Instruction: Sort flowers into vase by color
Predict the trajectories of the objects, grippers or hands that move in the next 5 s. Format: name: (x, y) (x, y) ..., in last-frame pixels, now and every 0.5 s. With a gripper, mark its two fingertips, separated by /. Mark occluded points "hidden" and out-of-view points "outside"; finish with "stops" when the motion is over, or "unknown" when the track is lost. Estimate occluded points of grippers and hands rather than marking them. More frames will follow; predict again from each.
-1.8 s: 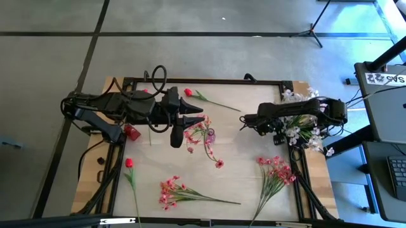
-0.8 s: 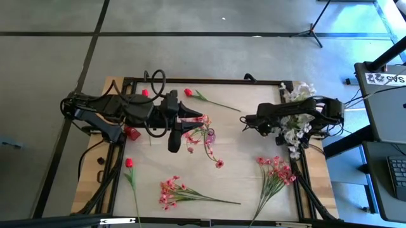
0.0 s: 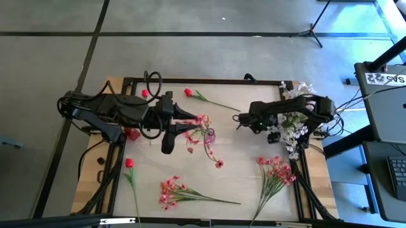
pink flower sprig: (273, 181) (273, 181) (273, 181) (273, 181) (273, 181) (273, 181) (273, 181) (273, 181) (273, 181) (273, 181) (257, 184)
robot's left gripper: (196, 118)/(197, 126) (191, 122)/(191, 130) (190, 123)/(191, 131) (190, 123)/(190, 131) (188, 135)/(187, 143) (182, 151)/(179, 160) (181, 155)/(180, 163) (168, 166)/(165, 174) (153, 185)/(148, 193) (154, 185)/(149, 193) (167, 159)/(166, 167)
robot's right gripper: (279, 136)/(278, 124) (273, 141)/(270, 128) (262, 141)/(260, 126) (245, 118)/(248, 103) (234, 112)/(241, 97) (246, 185)/(244, 164) outside/(276, 227) (252, 207)/(268, 204) (261, 194)/(273, 194) (266, 186)/(275, 186) (262, 186)/(263, 186)

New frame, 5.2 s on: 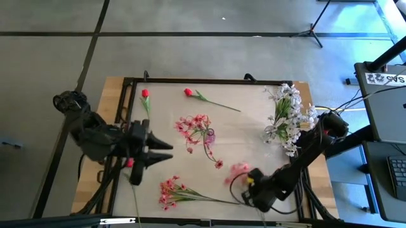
pink flower sprig: (247, 186) (223, 203) (222, 105) (210, 86) (221, 87) (219, 102) (217, 109) (211, 115) (208, 118) stops
robot's left gripper: (173, 148)/(173, 156) (178, 142)/(177, 149) (178, 140)/(178, 148) (178, 140)/(177, 148) (176, 118)/(179, 123) (171, 114)/(174, 118) (171, 114)/(174, 118) (171, 113)/(174, 117) (171, 113)/(174, 117) (171, 113)/(174, 117) (165, 121)/(167, 126)
robot's right gripper: (251, 194)/(252, 194) (235, 209)/(235, 208) (224, 115)/(225, 115) (214, 91)/(214, 90) (220, 95)/(220, 95) (216, 110)/(216, 110) (216, 112)/(216, 112) (212, 121)/(212, 119) (212, 129)/(211, 119) (218, 130)/(216, 115) (228, 138)/(226, 120)

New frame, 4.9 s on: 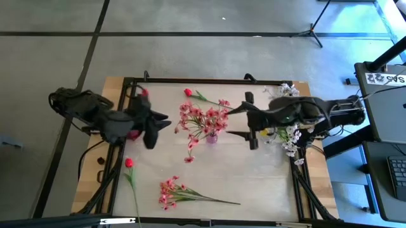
pink flower sprig: (187, 194) (187, 194) (187, 194) (187, 194) (189, 194) (191, 193) (195, 192) (211, 192) (219, 191) (214, 185) (207, 165)
robot's left gripper: (168, 118)/(171, 123) (156, 149)/(154, 155) (138, 189)/(134, 197) (141, 192)/(139, 200) (147, 181)/(147, 189) (153, 166)/(154, 173) (153, 165)/(153, 172) (152, 165)/(153, 172) (153, 162)/(154, 169) (155, 159)/(156, 167) (156, 150)/(157, 158)
robot's right gripper: (226, 132)/(225, 115) (241, 171)/(235, 153) (232, 219)/(230, 201) outside/(215, 215) (199, 213)/(199, 198) (191, 202)/(191, 190) (203, 190)/(203, 189) (227, 193)/(229, 188) (220, 196)/(221, 184) (216, 190)/(216, 189) (206, 169)/(206, 169)

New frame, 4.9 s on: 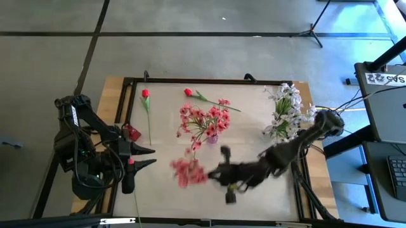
pink flower sprig: (211, 120) (211, 120) (211, 120) (216, 114) (213, 112) (211, 110) stops
pink flower sprig: (202, 170) (224, 146) (232, 149) (234, 131) (225, 130) (217, 129) (218, 128) (220, 128) (221, 127) stops
robot's left gripper: (156, 152)/(157, 160) (159, 138)/(161, 145) (164, 123)/(168, 129) (165, 104)/(170, 109) (166, 101)/(171, 105) (166, 106)/(171, 111) (166, 109)/(171, 114) (166, 107)/(171, 112) (166, 107)/(171, 112) (161, 111)/(166, 116) (145, 113)/(151, 114)
robot's right gripper: (204, 177)/(204, 177) (215, 153)/(214, 152) (221, 148)/(221, 148) (225, 132)/(225, 131) (218, 133)/(218, 133) (211, 133)/(211, 132) (214, 131)/(214, 130) (213, 132)/(212, 128) (216, 136)/(212, 126) (226, 133)/(222, 122) (237, 113)/(234, 99)

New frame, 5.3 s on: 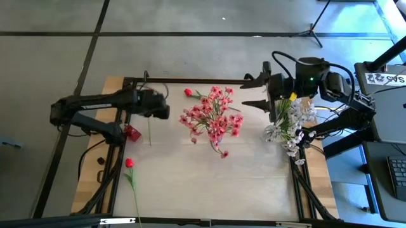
red tulip: (147, 110) (147, 110) (148, 110) (148, 110) (148, 91) (131, 80) (127, 87) (123, 95) (124, 101) (125, 109) (124, 111)
robot's left gripper: (152, 111)/(157, 111) (142, 102)/(147, 102) (144, 104)/(149, 103) (150, 102)/(150, 102) (149, 85)/(149, 85) (132, 78)/(132, 78) (127, 91)/(127, 91) (124, 94)/(124, 94) (126, 100)/(126, 100) (127, 109)/(127, 110) (122, 111)/(123, 114)
robot's right gripper: (242, 103)/(240, 89) (242, 103)/(241, 90) (241, 102)/(240, 88) (241, 103)/(241, 90) (241, 101)/(241, 87) (241, 100)/(241, 87) (241, 97)/(242, 85) (240, 89)/(244, 77) (240, 83)/(245, 72) (240, 80)/(245, 69) (240, 78)/(246, 68)

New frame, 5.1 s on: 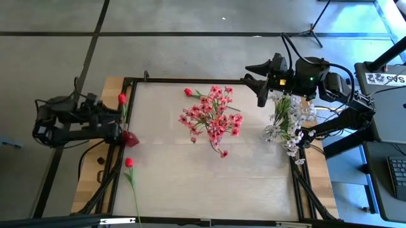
red tulip: (132, 183) (132, 183) (132, 183) (132, 183) (132, 183) (132, 183) (133, 180) (135, 173) (139, 153) (137, 123) (128, 114)
robot's left gripper: (122, 113)/(121, 116) (126, 125)/(124, 126) (134, 146)/(135, 146) (131, 171)/(132, 172) (125, 188)/(128, 189) (129, 175)/(136, 175) (128, 172)/(135, 171) (134, 170)/(135, 170) (162, 141)/(162, 141) (148, 109)/(148, 109) (129, 107)/(129, 107)
robot's right gripper: (240, 78)/(245, 68) (241, 81)/(246, 70) (245, 92)/(250, 82) (247, 96)/(251, 84) (250, 100)/(252, 88) (251, 109)/(252, 97) (256, 114)/(257, 103) (256, 114)/(257, 103) (254, 113)/(255, 101) (252, 105)/(256, 95) (251, 100)/(257, 93)

